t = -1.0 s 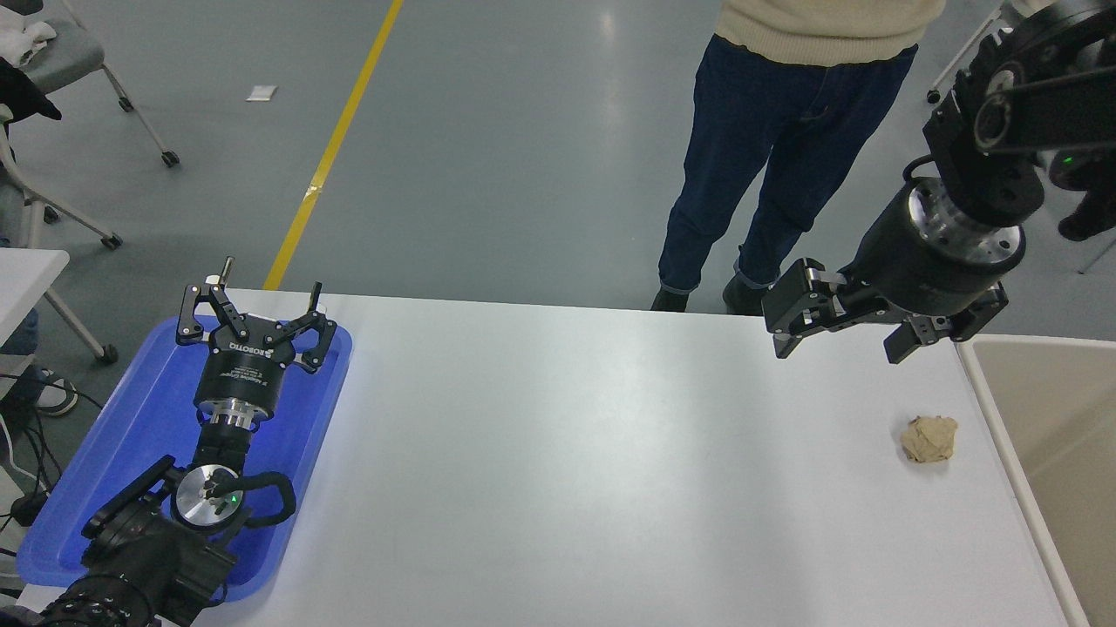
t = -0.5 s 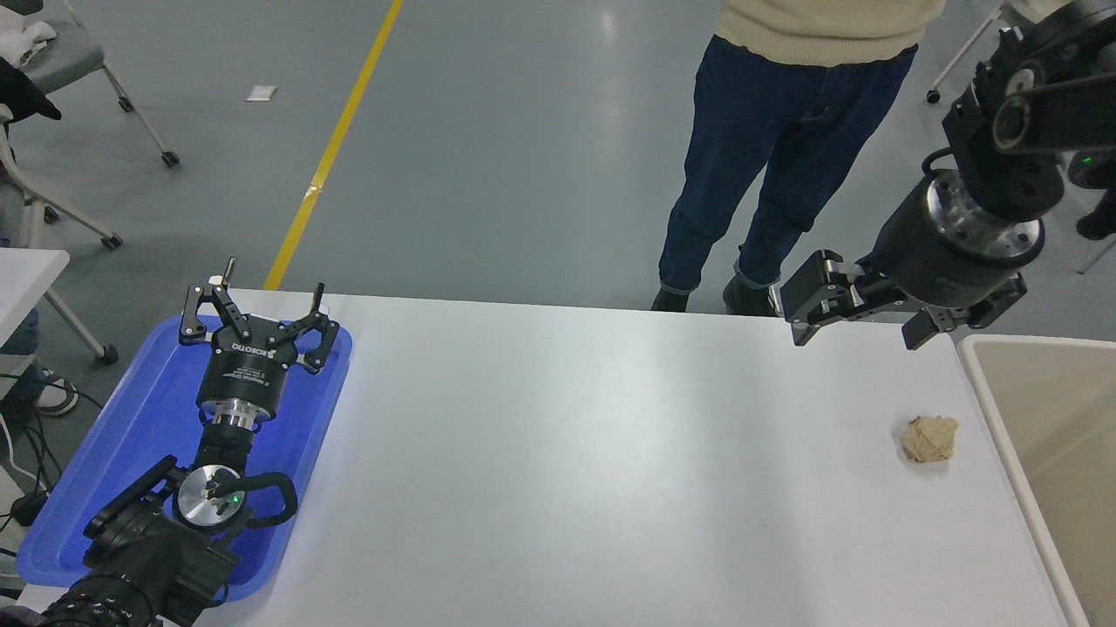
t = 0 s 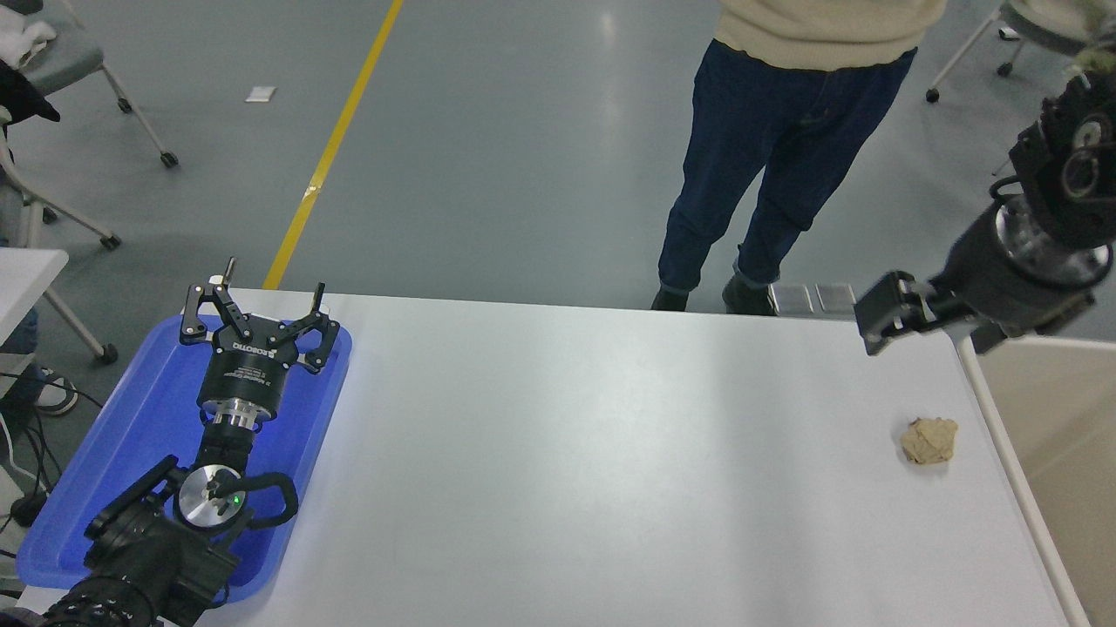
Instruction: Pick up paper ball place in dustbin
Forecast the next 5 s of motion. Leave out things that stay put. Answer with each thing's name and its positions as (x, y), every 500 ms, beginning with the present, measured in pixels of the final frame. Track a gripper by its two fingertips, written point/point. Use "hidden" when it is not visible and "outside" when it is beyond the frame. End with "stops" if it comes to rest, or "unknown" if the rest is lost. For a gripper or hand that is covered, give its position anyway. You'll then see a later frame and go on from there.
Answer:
crumpled brown paper ball: (929, 439) (929, 439) (929, 439) (929, 439) (929, 439) (921, 437) (919, 440) (972, 413) (1047, 356) (1083, 331) hidden
robot's right gripper: (878, 343)/(978, 343) (951, 370)/(1040, 364) (938, 404)/(1017, 402) (906, 408)/(979, 411) (898, 424)/(968, 428) (905, 437)/(932, 439) (916, 444)/(916, 444) (972, 416)/(972, 416) (1052, 347)/(1052, 347) (1091, 324)/(1091, 324) outside

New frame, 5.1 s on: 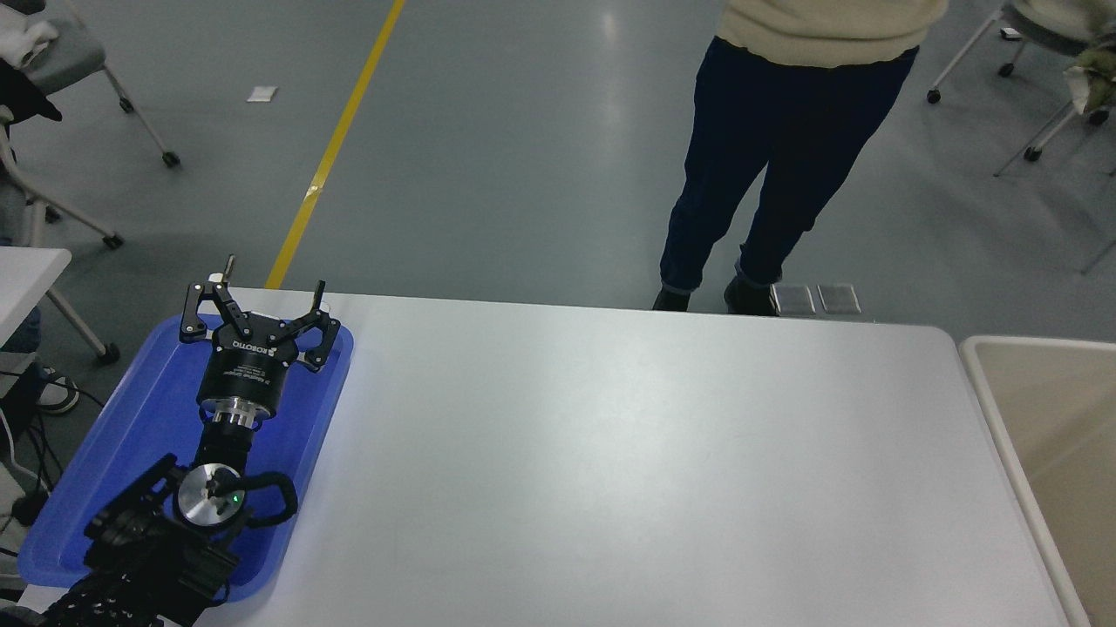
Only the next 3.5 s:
robot's right gripper: outside outside outside (1075, 487)/outside (1050, 460)/(1103, 522) (1001, 316)/(1001, 382) (910, 229)/(876, 292) (864, 236)/(816, 291)

